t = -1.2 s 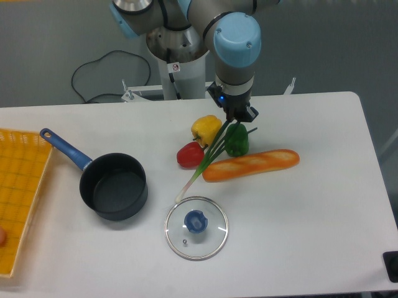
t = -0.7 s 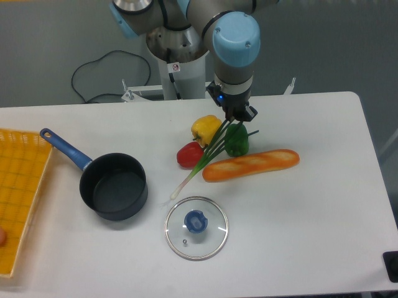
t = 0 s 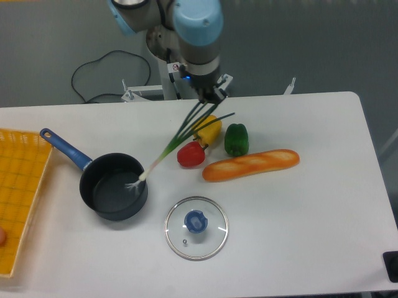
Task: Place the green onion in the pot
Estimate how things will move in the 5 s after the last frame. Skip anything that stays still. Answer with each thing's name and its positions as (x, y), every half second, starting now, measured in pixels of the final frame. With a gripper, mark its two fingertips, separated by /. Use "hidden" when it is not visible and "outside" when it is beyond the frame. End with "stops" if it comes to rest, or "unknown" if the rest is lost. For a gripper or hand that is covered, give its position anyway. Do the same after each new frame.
green onion: (183, 133) (160, 123) (155, 124) (153, 131) (151, 140) (148, 147) (146, 153) stops
gripper: (205, 101)/(202, 99) (176, 95)/(173, 93) (167, 96)/(164, 93) (163, 107)/(160, 105) (159, 115)/(157, 114) (154, 123)/(151, 121) (153, 130)/(148, 127) (153, 134)/(141, 126) (155, 142)/(136, 129) (155, 161)/(128, 147) (169, 177)/(141, 161)

